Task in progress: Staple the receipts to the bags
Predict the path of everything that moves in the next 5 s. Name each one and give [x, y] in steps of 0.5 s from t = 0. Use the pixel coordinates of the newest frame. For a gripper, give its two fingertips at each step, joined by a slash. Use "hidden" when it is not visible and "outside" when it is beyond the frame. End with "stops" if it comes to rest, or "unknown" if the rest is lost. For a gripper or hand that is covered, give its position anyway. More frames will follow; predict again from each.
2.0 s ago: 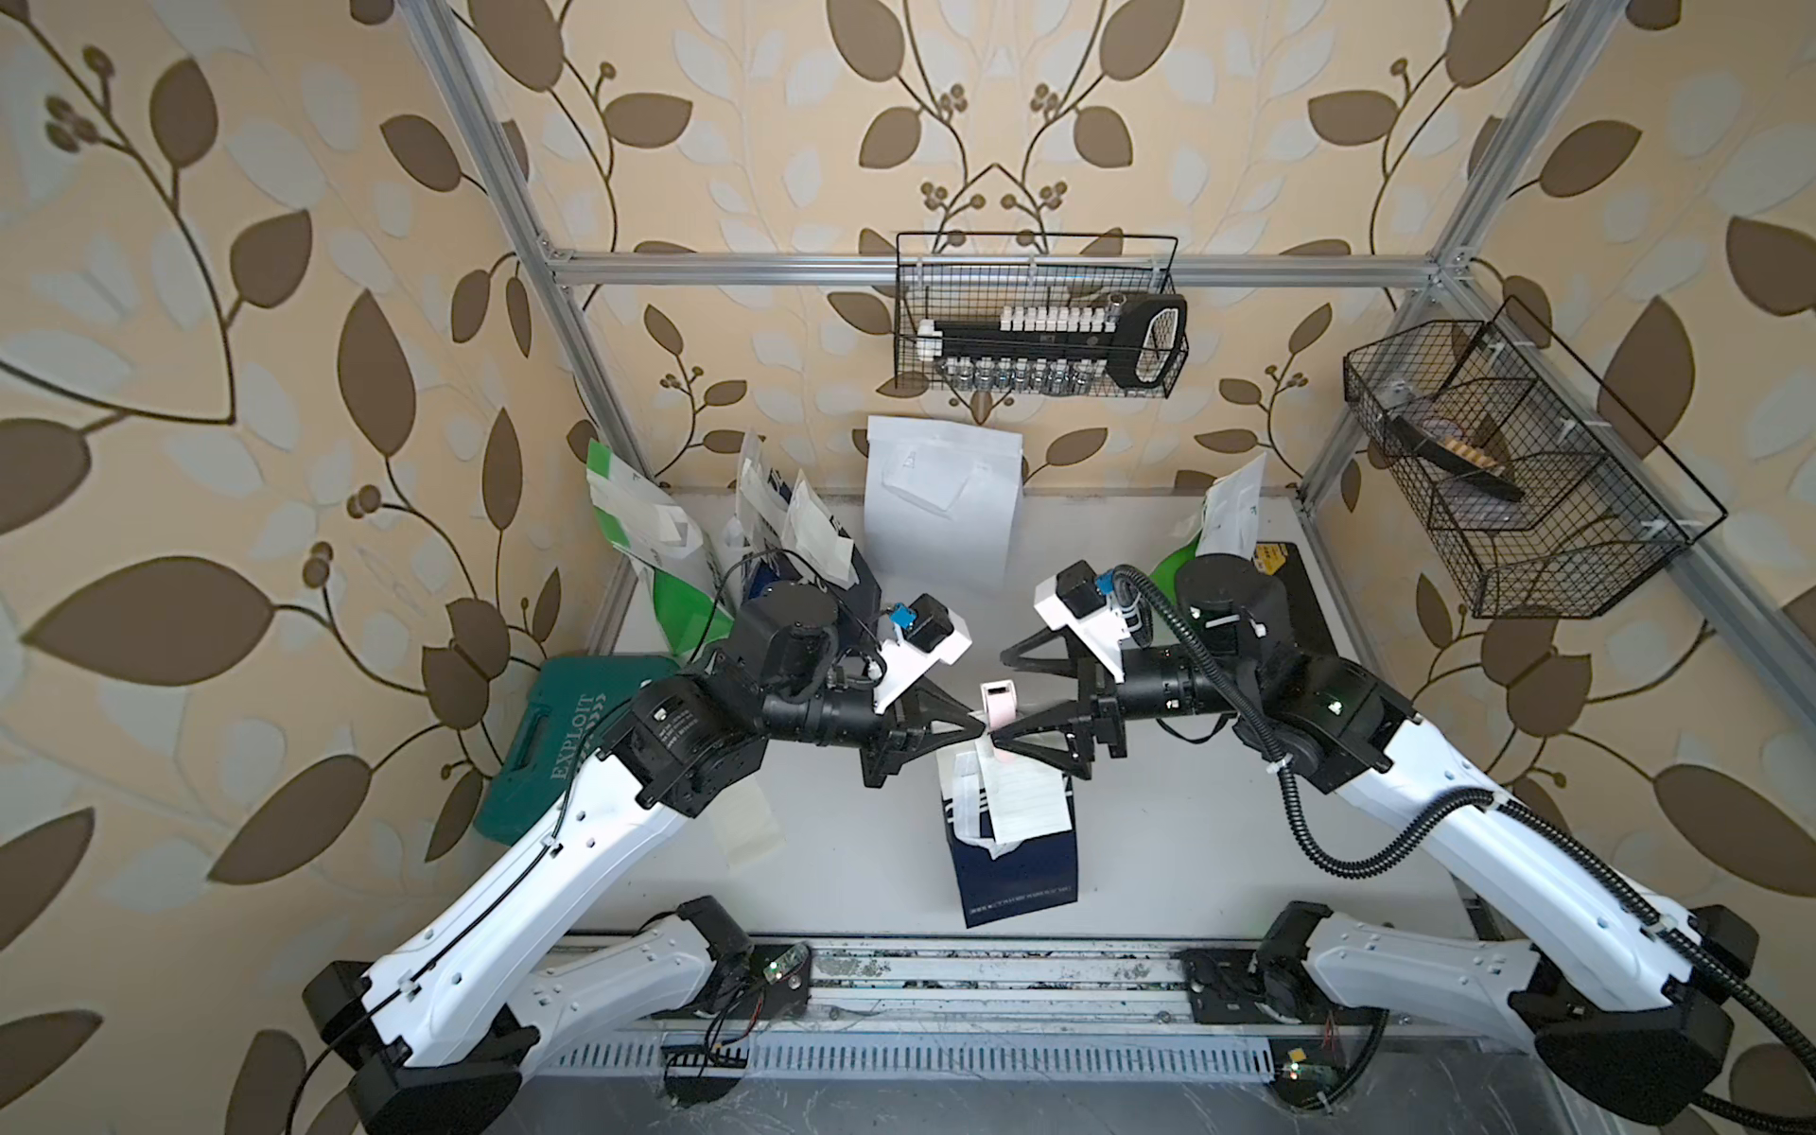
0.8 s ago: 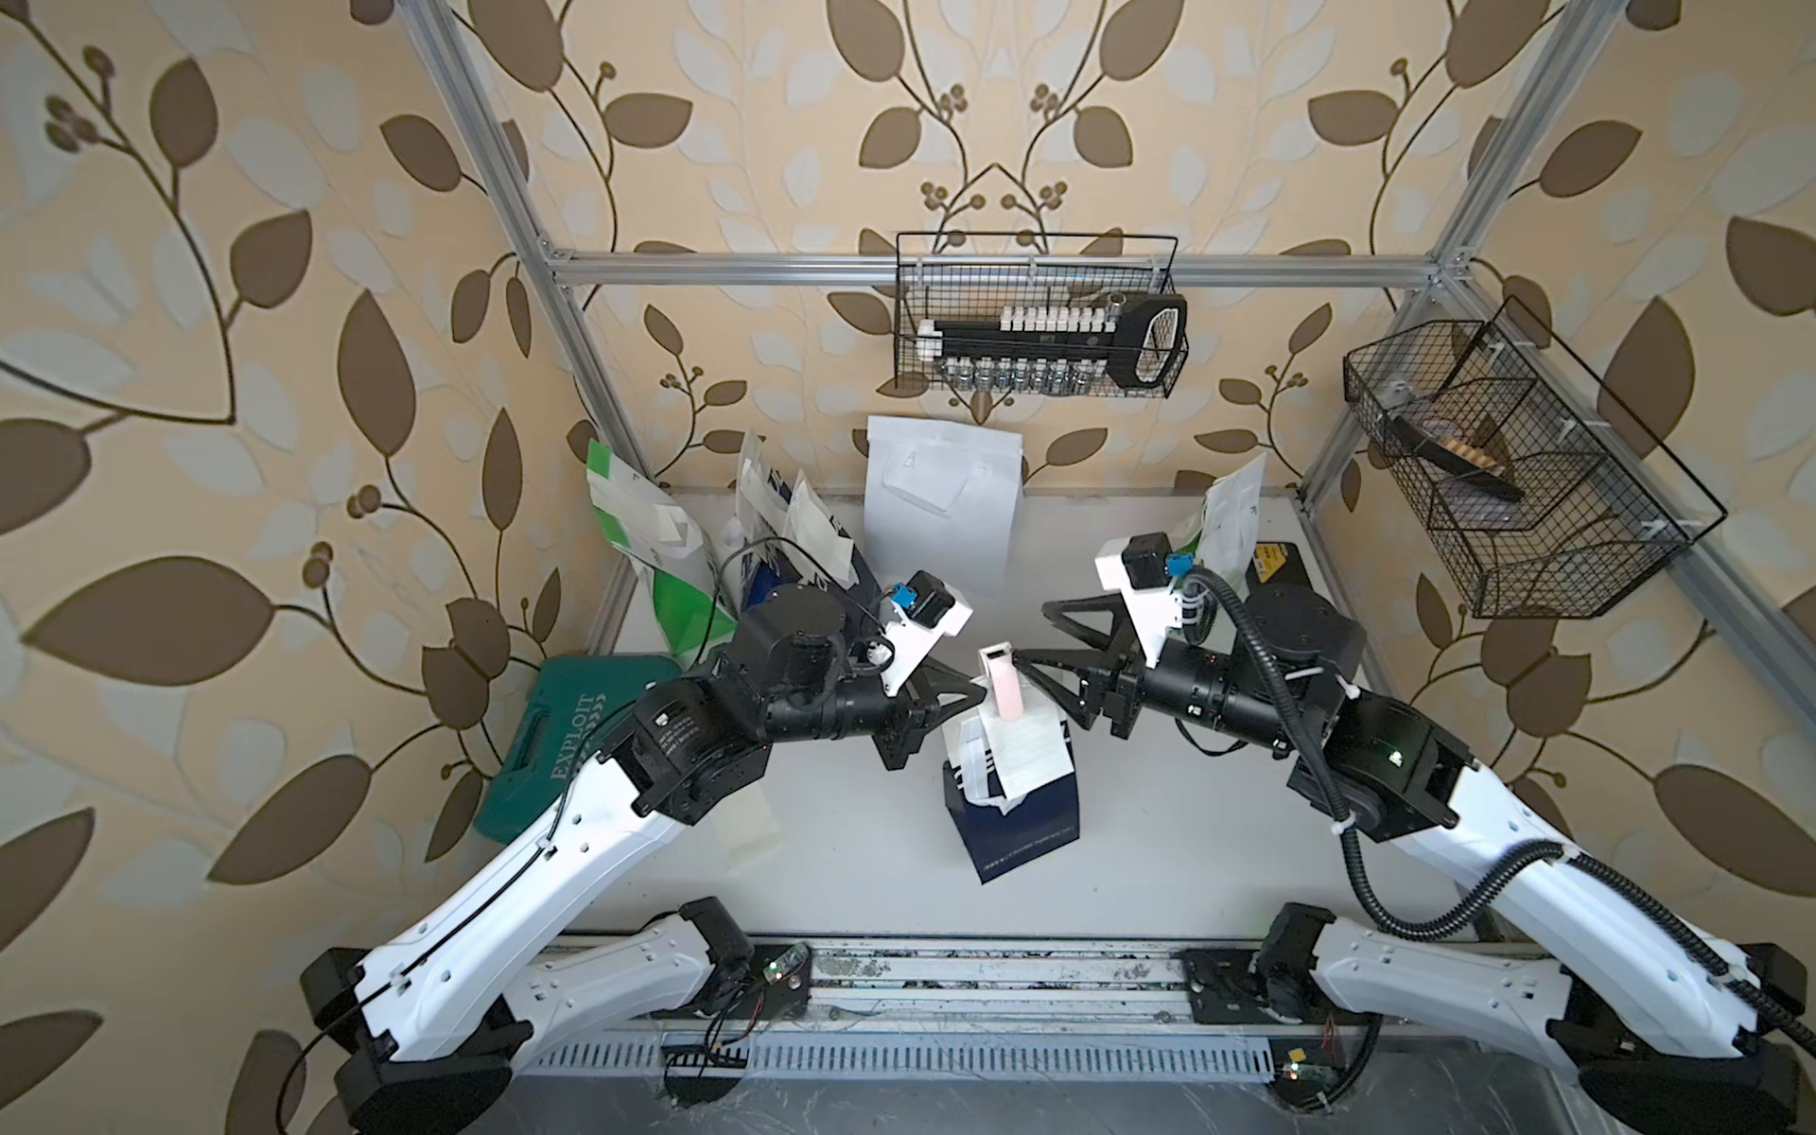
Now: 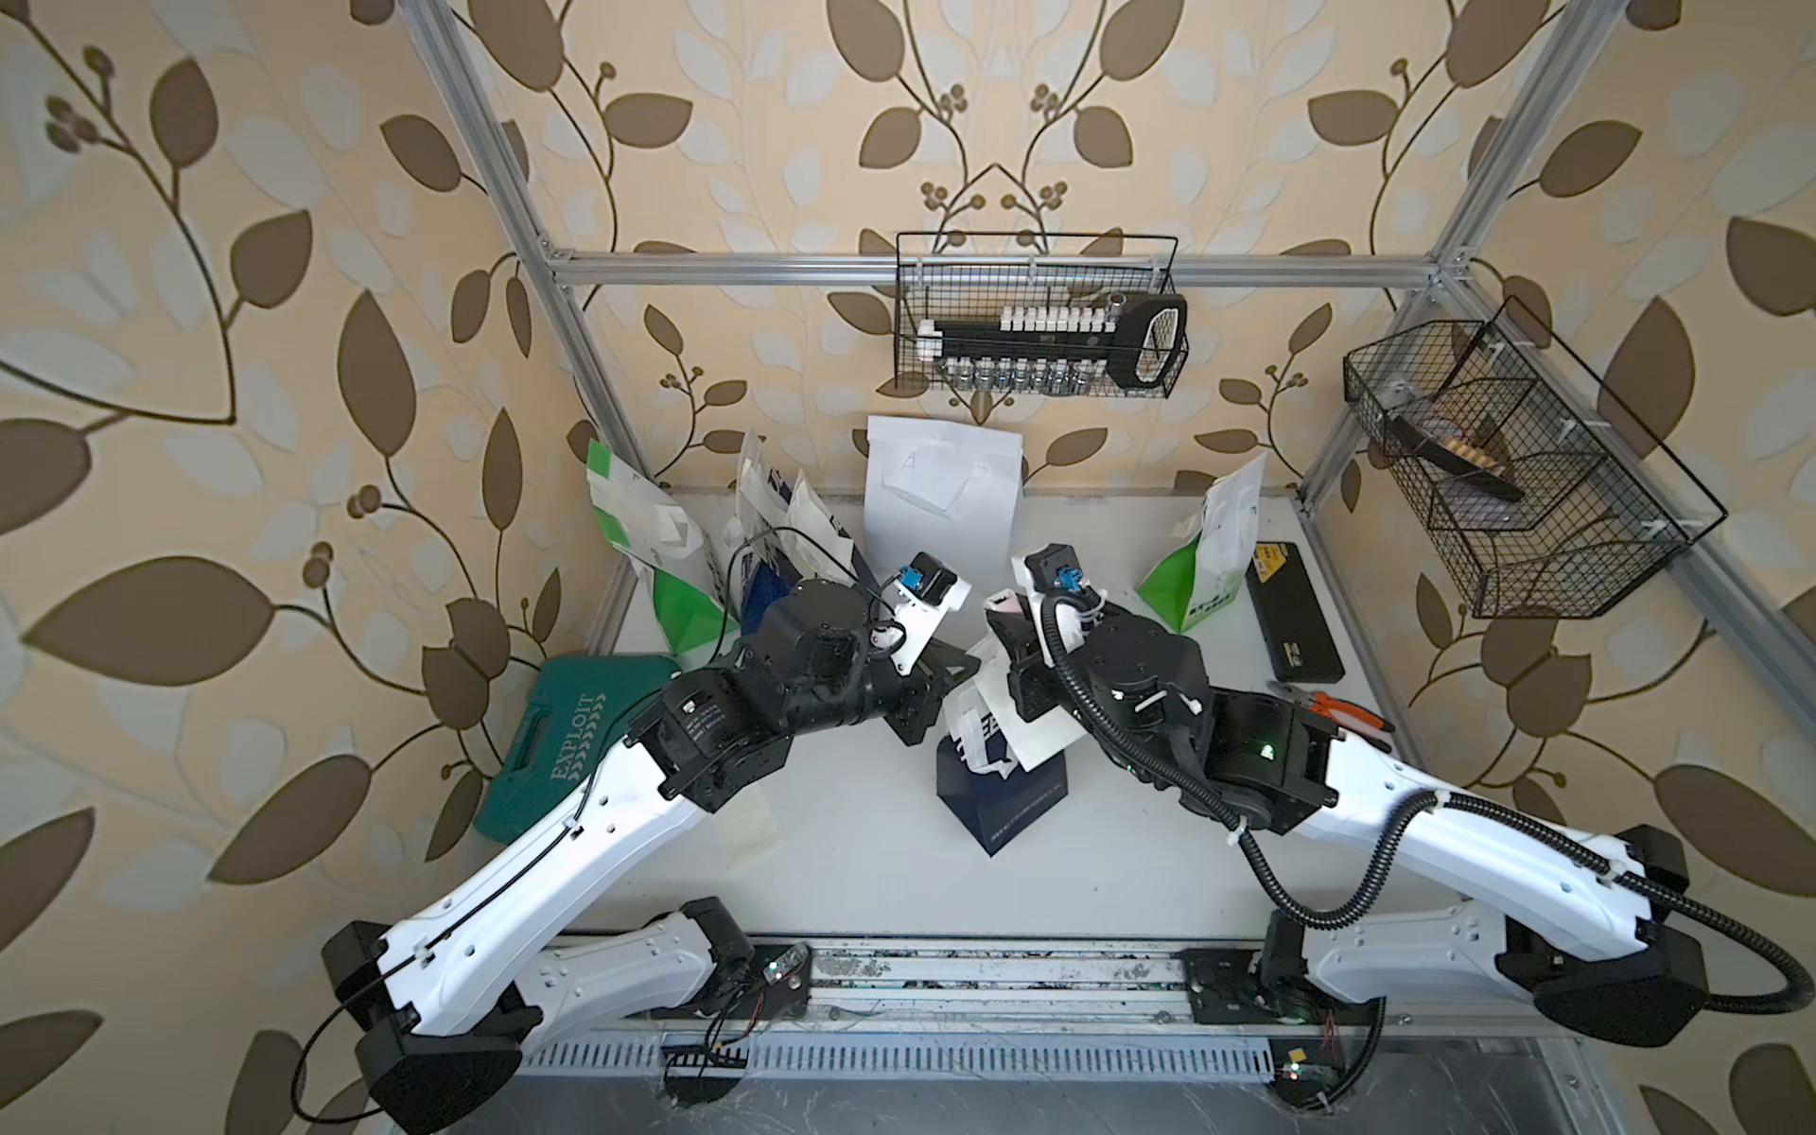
navy bag with white handles: [1002, 763] [1044, 666] [1087, 592] [1100, 574] stops
small pink stapler: [1007, 616] [1168, 594] [1234, 611] [1263, 625] [1255, 634] [1108, 683] [957, 777] [924, 803] stops
paper receipt: [1030, 712] [1068, 611] [1114, 540] [1130, 523] stops
robot's left gripper: [976, 665]/[977, 666] [1021, 596]/[1022, 597] [1101, 503]/[1102, 503] [1119, 501]/[1122, 503] [1094, 496]/[1160, 525] [989, 477]/[1070, 512] [760, 584]/[850, 615] [728, 613]/[821, 639] [712, 621]/[806, 646] [734, 634]/[823, 665] [747, 636]/[834, 672]
robot's right gripper: [996, 612]/[1011, 604] [1168, 574]/[1188, 573] [1222, 609]/[1243, 609] [1251, 619]/[1272, 620] [1241, 627]/[1262, 627] [1134, 663]/[1151, 657] [926, 786]/[937, 778] [904, 800]/[922, 788] [888, 731]/[928, 706] [953, 500]/[992, 500] [993, 482]/[1034, 485]

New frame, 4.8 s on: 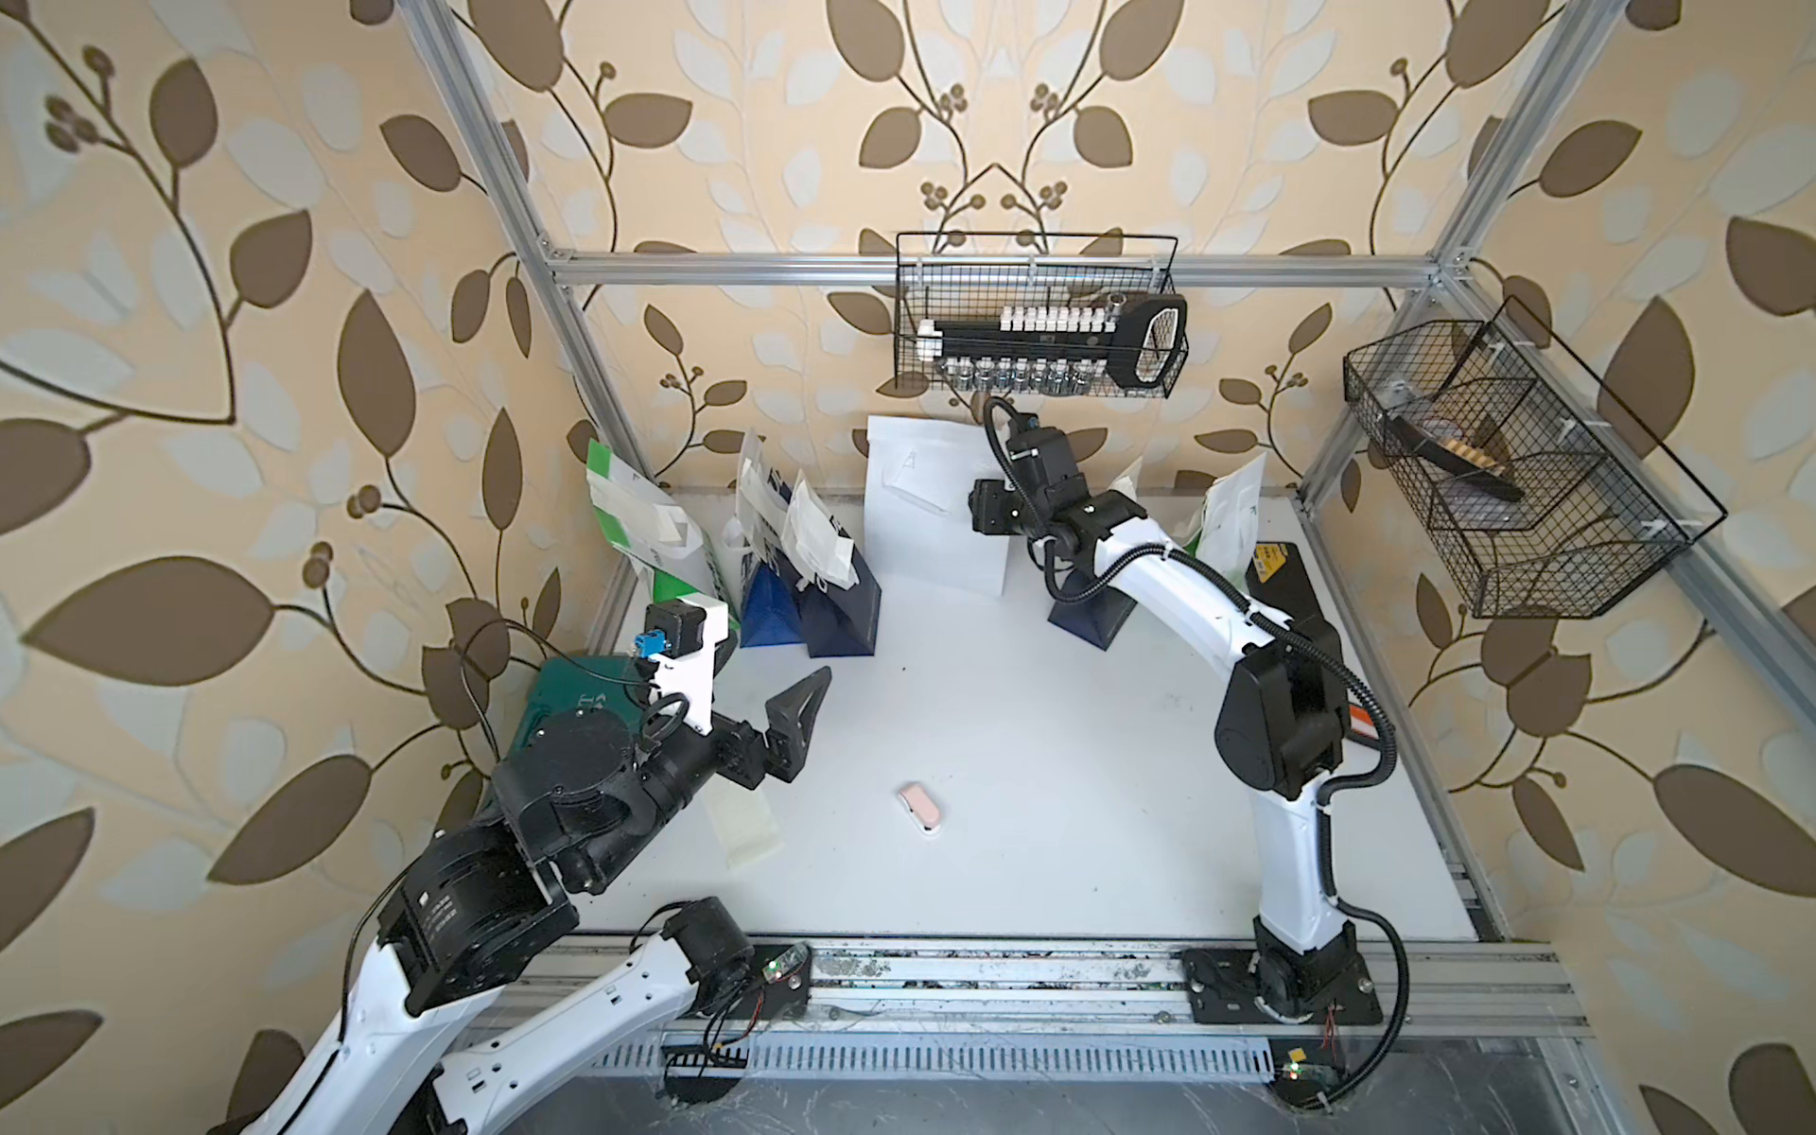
white paper bag: [939, 505] [939, 505] [939, 505] [925, 505] [922, 505] [928, 509] [934, 513] [939, 516] [961, 583] [983, 650] [996, 688]
robot's left gripper: [745, 636]/[832, 671] [748, 636]/[835, 672] [752, 634]/[839, 672] [756, 633]/[843, 670] [756, 633]/[842, 671] [758, 633]/[843, 671] [768, 631]/[854, 669] [772, 633]/[857, 671] [783, 641]/[865, 681] [791, 645]/[871, 685] [760, 637]/[845, 673]
robot's right gripper: [974, 496]/[1014, 497] [989, 489]/[1028, 491] [993, 497]/[1019, 498] [996, 508]/[999, 508] [975, 526]/[1002, 524] [979, 513]/[1007, 513] [974, 523]/[982, 523] [982, 550]/[983, 550] [1000, 634]/[1002, 633] [1053, 743]/[1073, 738] [1047, 779]/[1090, 759]

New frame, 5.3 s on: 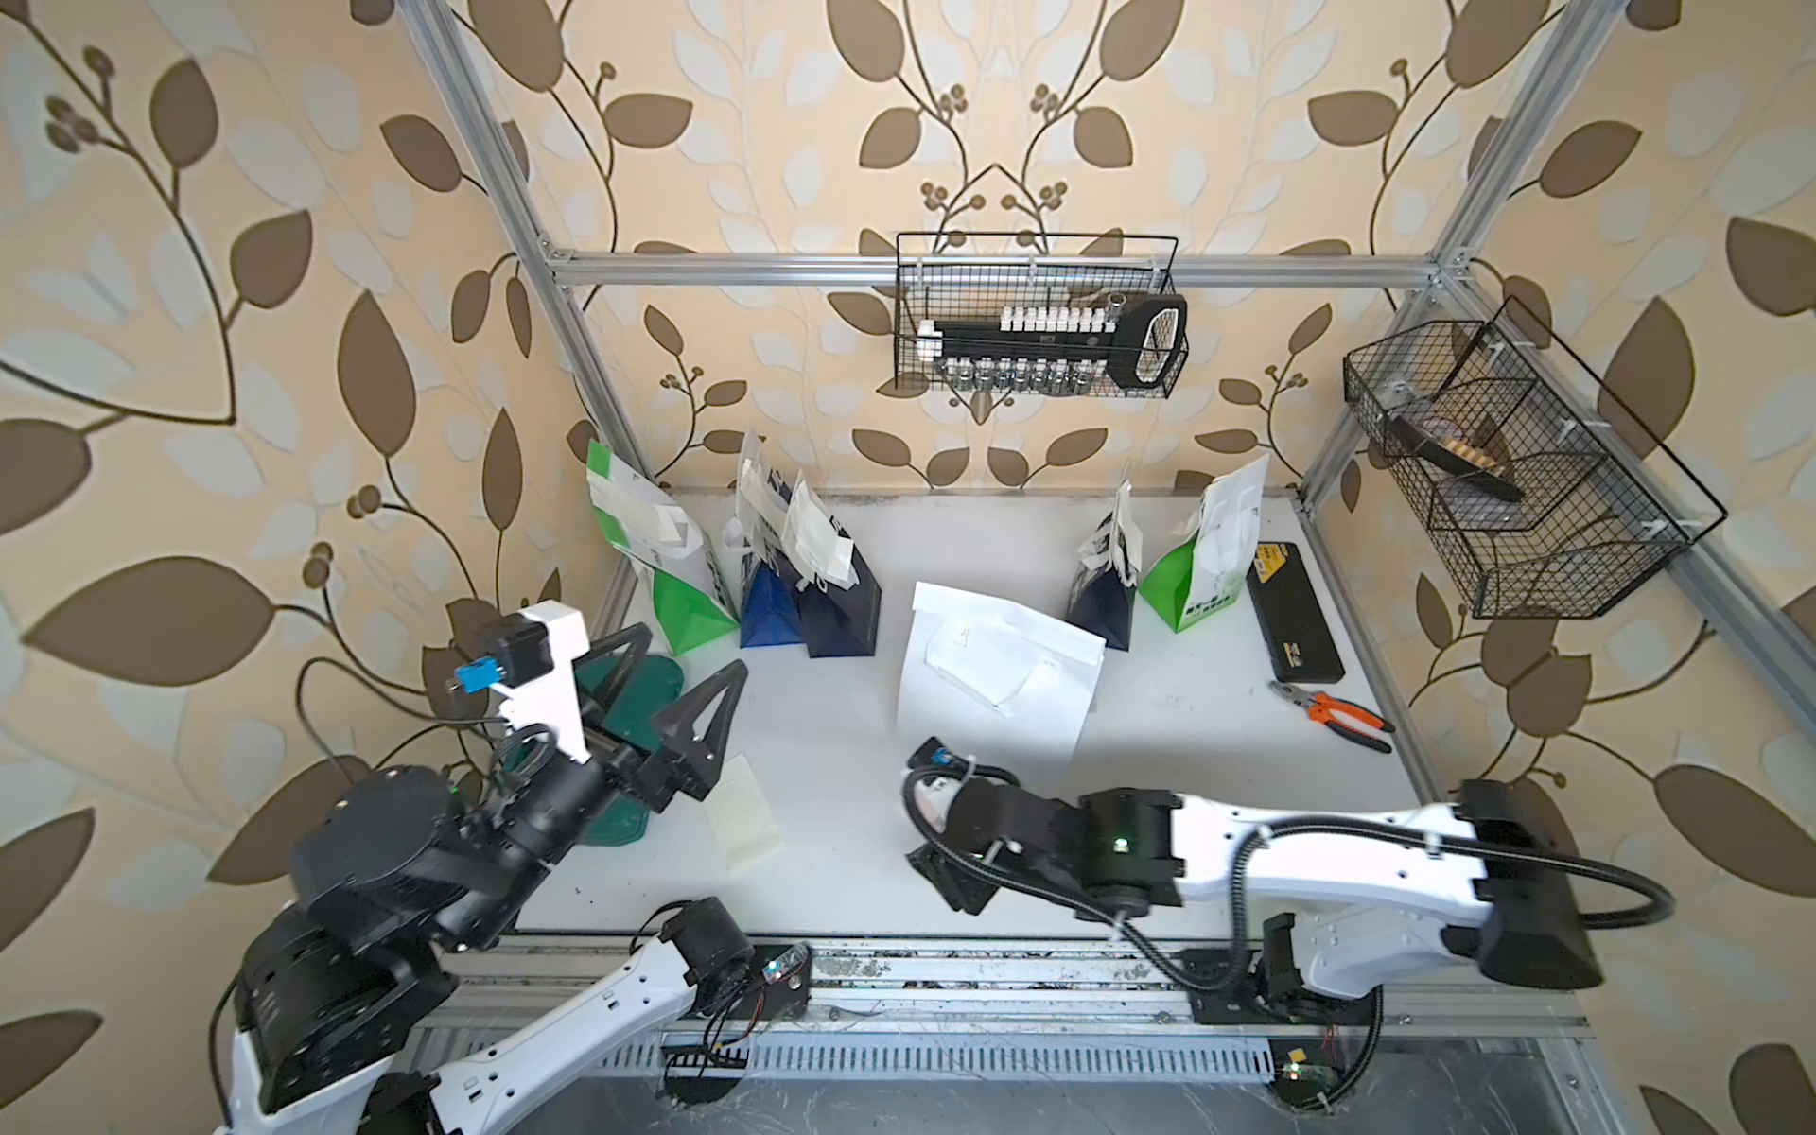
paper receipt: [738, 812] [738, 812] [738, 812] [752, 820] [863, 797] [982, 817] [1002, 742] [1017, 678] [1010, 664] stops
robot's left gripper: [662, 628]/[752, 662] [590, 653]/[675, 697] [597, 656]/[683, 700] [600, 658]/[686, 703] [686, 651]/[769, 697] [890, 578]/[953, 614] [966, 563]/[998, 575] [957, 592]/[986, 606] [963, 590]/[989, 603] [973, 596]/[993, 605] [983, 609]/[994, 615]
robot's right gripper: [912, 859]/[948, 821] [745, 796]/[781, 767] [728, 806]/[758, 775] [764, 801]/[766, 799] [861, 768]/[863, 767] [994, 790]/[995, 788] [1058, 695]/[1060, 695] [1031, 658]/[1033, 657] [1027, 642]/[1029, 641] stops

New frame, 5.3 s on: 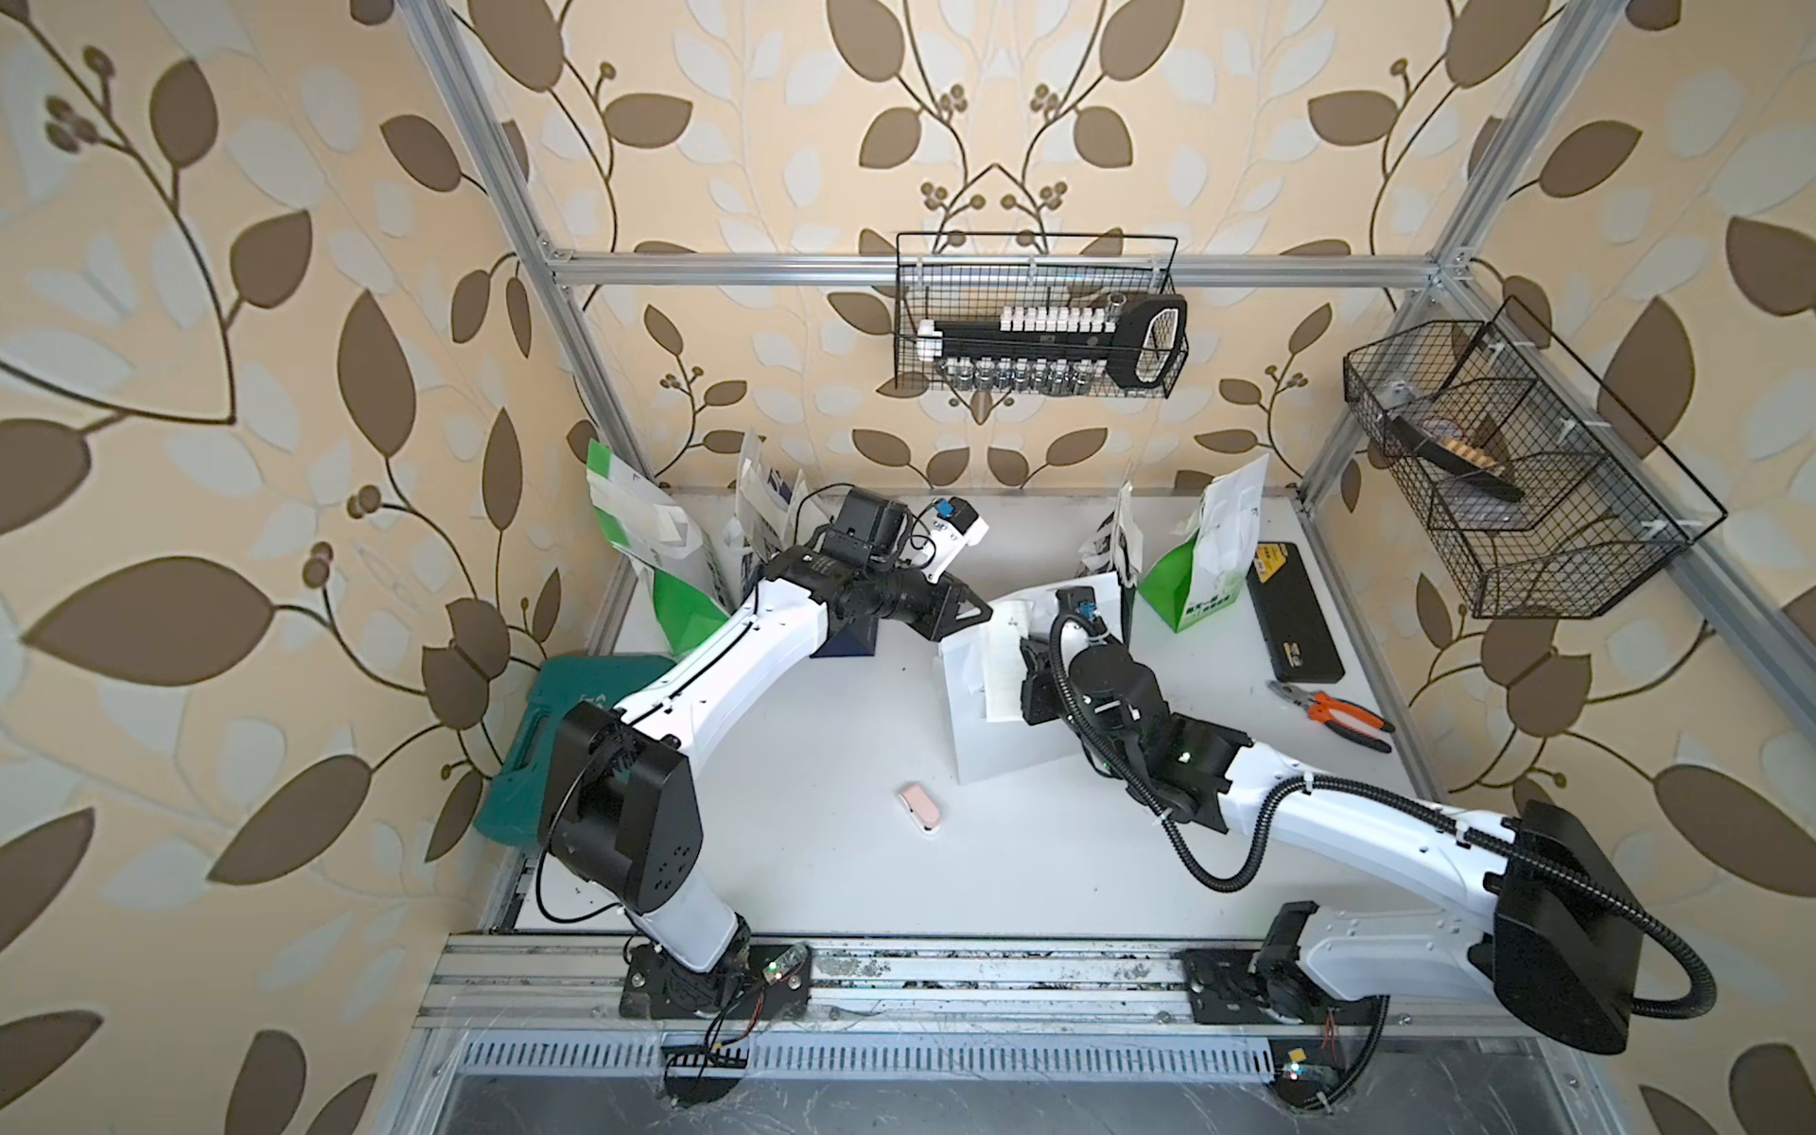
small pink stapler: [922, 806] [922, 806] [922, 806] [922, 806] hidden hidden [1087, 678] [1000, 594] [956, 578] [942, 586] [942, 597]
white paper bag: [1024, 675] [995, 649] [909, 610] [828, 588] [805, 597] [813, 617] [936, 674] [991, 701] stops
paper receipt: [1004, 661] [986, 643] [898, 628] [807, 626] [787, 636] [797, 651] [915, 684] [978, 694] stops
robot's left gripper: [988, 613]/[990, 614] [979, 603]/[980, 604] [865, 595]/[867, 595] [727, 603]/[728, 603] [705, 610]/[707, 611] [752, 620]/[754, 620] [878, 643]/[879, 643] [945, 646]/[947, 647] stops
robot's right gripper: [1023, 643]/[1031, 641] [1043, 663]/[1082, 652] [1011, 826]/[1043, 797] [924, 822]/[961, 798] [904, 808]/[928, 792] [985, 780]/[1001, 771] [1098, 667]/[1116, 661] [962, 585]/[979, 579] [937, 560]/[954, 554] [925, 580]/[943, 573] [925, 588]/[943, 580]

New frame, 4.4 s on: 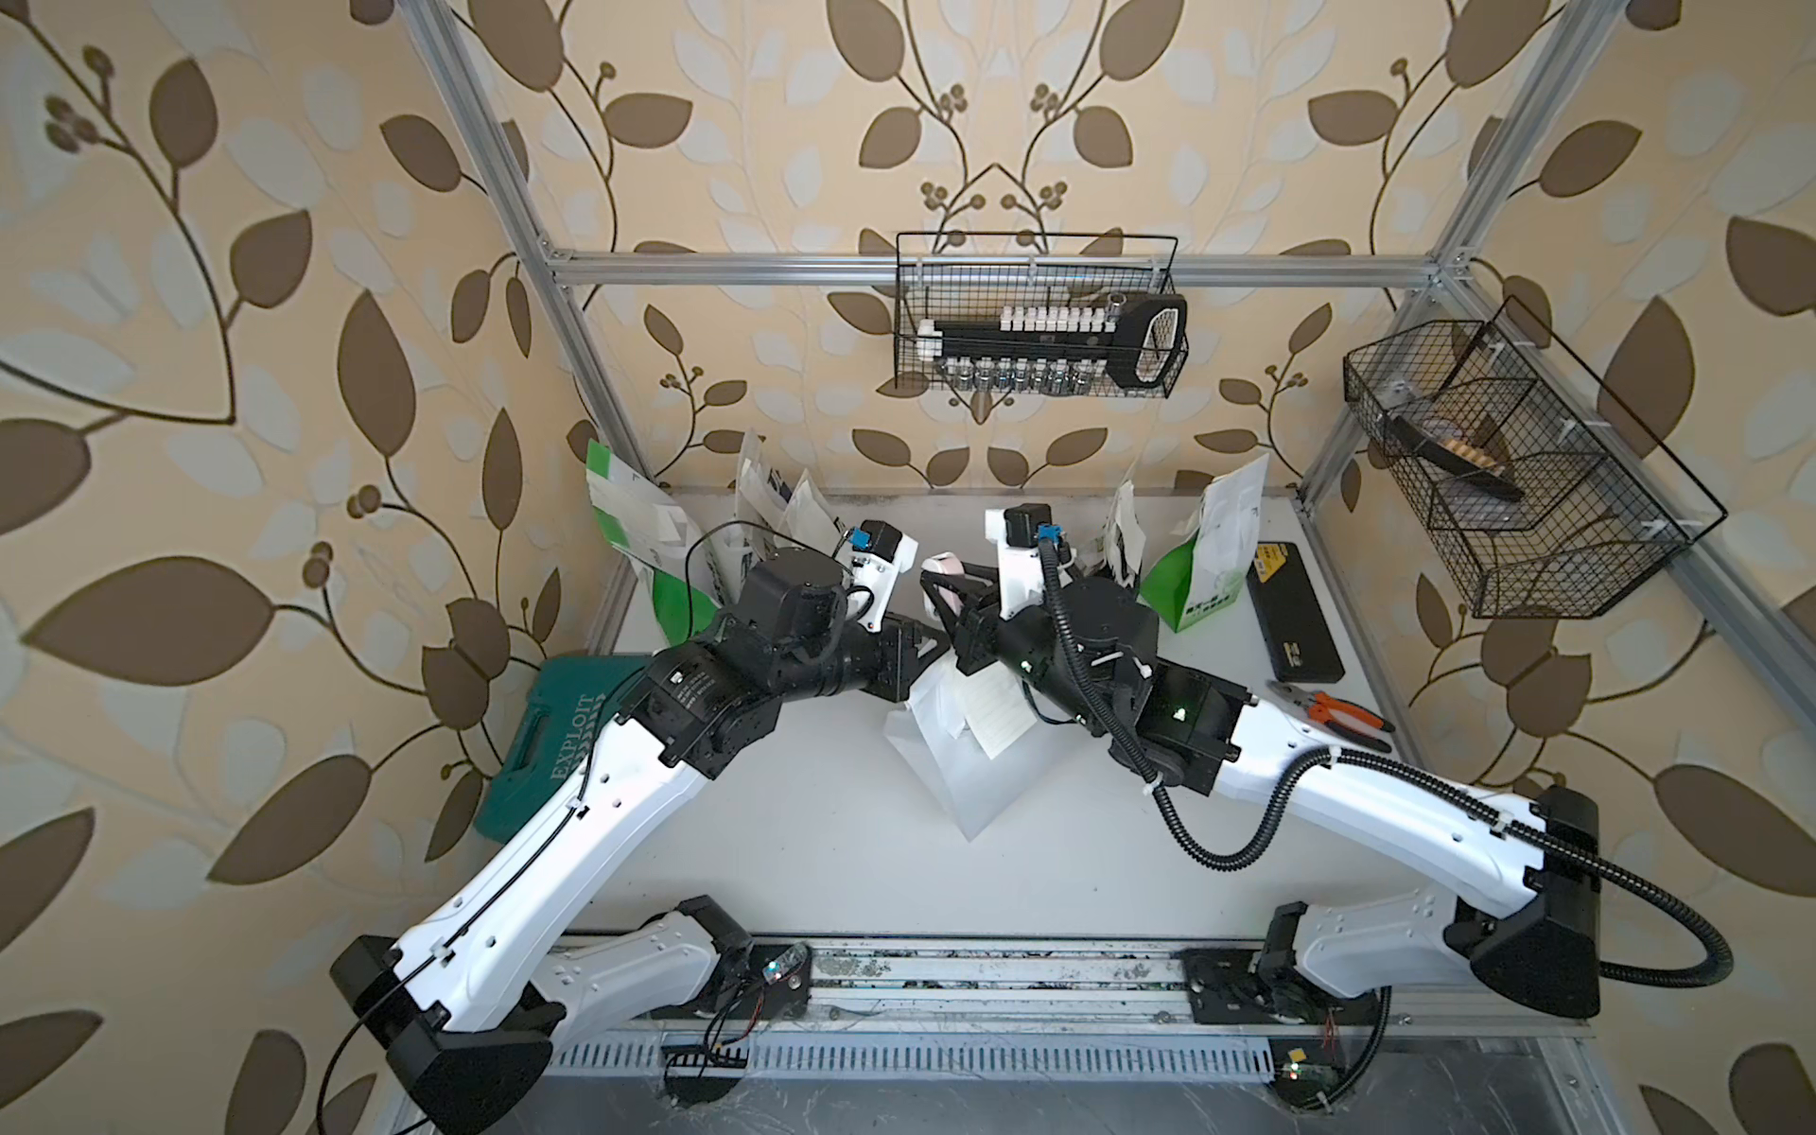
small pink stapler: [942, 585] [939, 593] [952, 614] [965, 635] [979, 672] [990, 708] [996, 702] [999, 688] [995, 661] [982, 630] [1007, 581]
white paper bag: [993, 701] [982, 695] [992, 696] [1001, 697] [1013, 728] [1027, 772] [1037, 763] [1033, 750] [1027, 729] [1016, 707] [1003, 695]
paper receipt: [985, 690] [976, 690] [977, 698] [978, 707] [982, 738] [991, 779] [997, 772] [997, 753] [999, 732] [998, 712] [993, 696]
robot's left gripper: [947, 642]/[947, 642] [939, 641]/[940, 641] [933, 636]/[934, 637] [935, 628]/[936, 629] [958, 686]/[959, 687] [966, 722]/[966, 724] [971, 702]/[971, 703] [977, 696]/[978, 698] [978, 681]/[979, 683] [968, 645]/[969, 646] [962, 638]/[963, 638]
robot's right gripper: [926, 575]/[944, 569] [923, 588]/[941, 580] [930, 595]/[949, 588] [948, 650]/[998, 620] [1021, 660]/[1064, 591] [1001, 727]/[1000, 643] [997, 740]/[986, 665] [985, 709]/[982, 691] [995, 684]/[1003, 608] [978, 641]/[1015, 590] [974, 597]/[989, 587]

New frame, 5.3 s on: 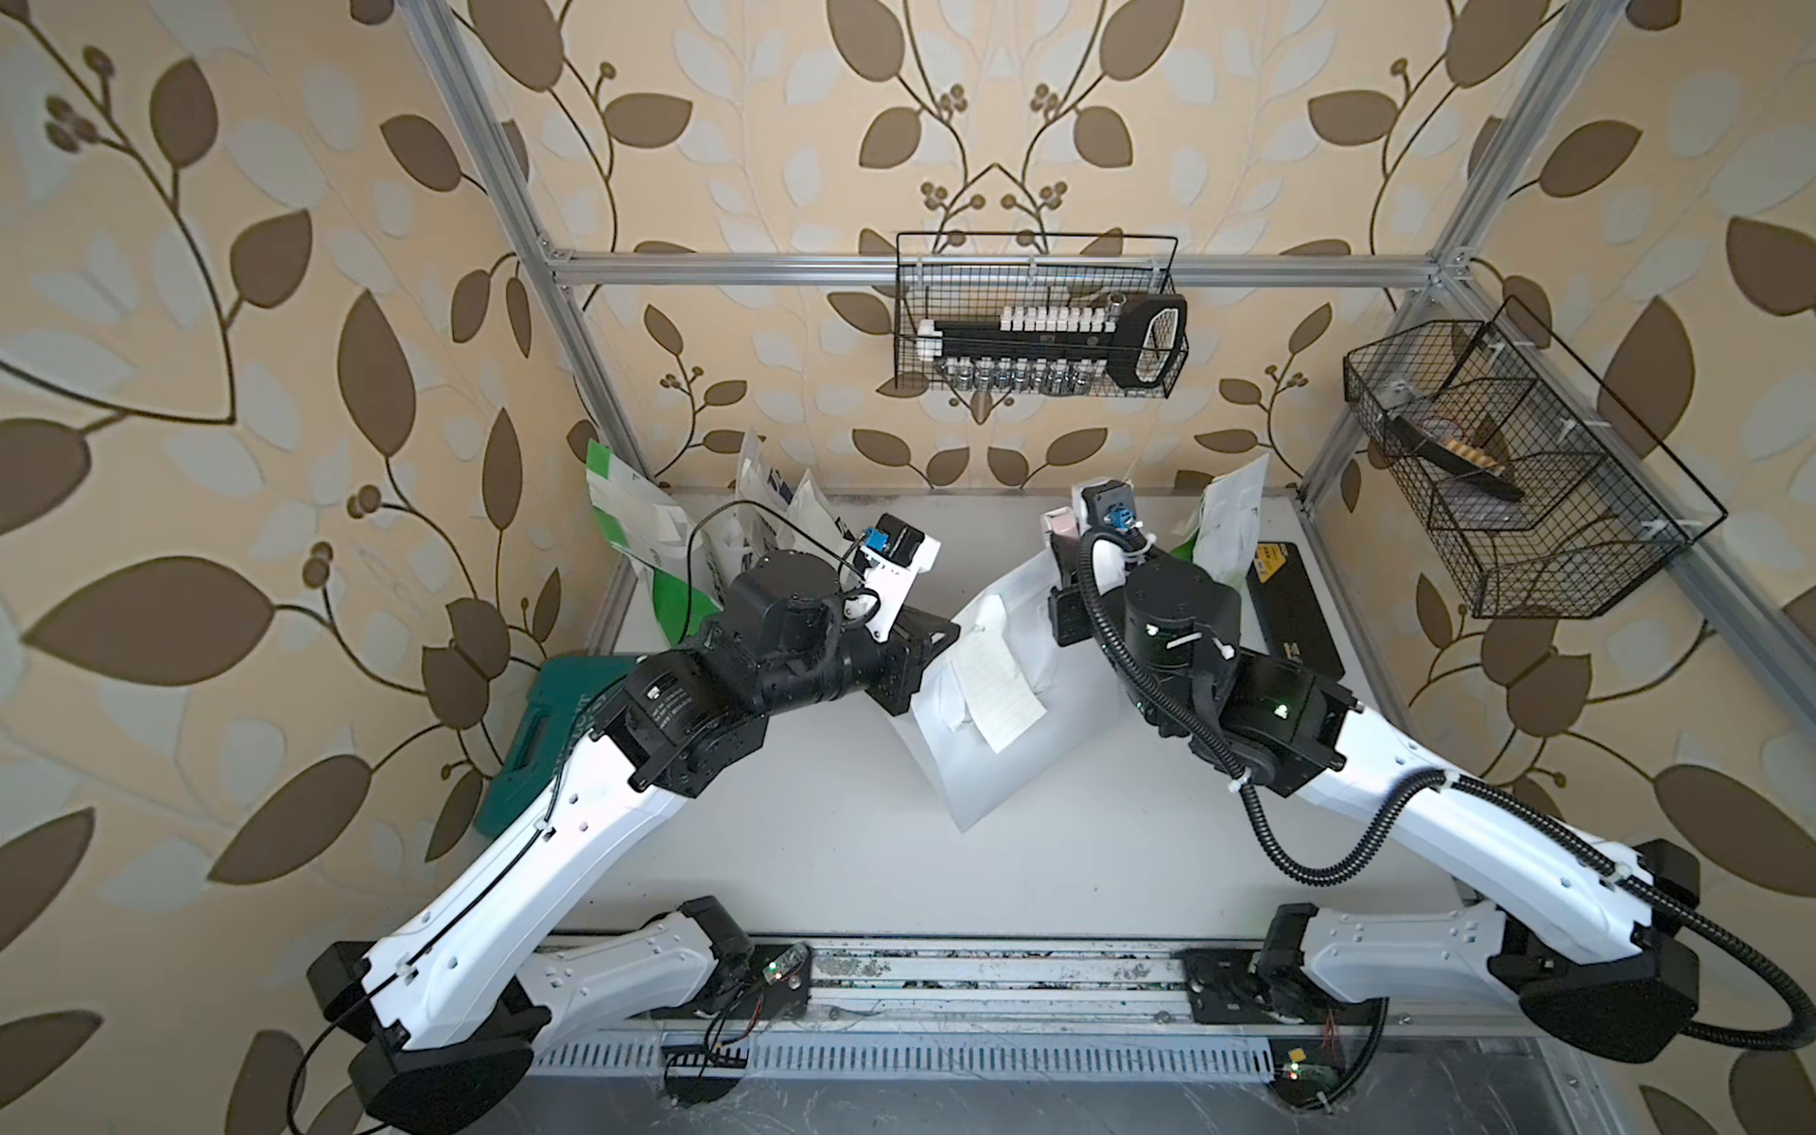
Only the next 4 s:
small pink stapler: [1061, 533] [1111, 582] [1161, 630] [1093, 718] [1087, 758] stops
white paper bag: [1002, 690] [973, 640] [945, 590] [996, 590] stops
paper receipt: [993, 684] [987, 631] [982, 579] [1019, 585] stops
robot's left gripper: [955, 631]/[956, 631] [955, 589]/[956, 589] [954, 537]/[955, 537] [932, 534]/[1002, 538] [819, 556]/[897, 572] [763, 678]/[843, 682] [726, 696]/[799, 697] [725, 684]/[790, 677] [725, 674]/[790, 665]
robot's right gripper: [1056, 539]/[1073, 533] [1165, 576]/[1183, 574] [1155, 622]/[1171, 620] [1087, 709]/[1099, 706] [1066, 746]/[1106, 737] [1109, 666]/[1171, 664] [1126, 660]/[1200, 668] [1147, 641]/[1226, 648] [1205, 667]/[1283, 678]

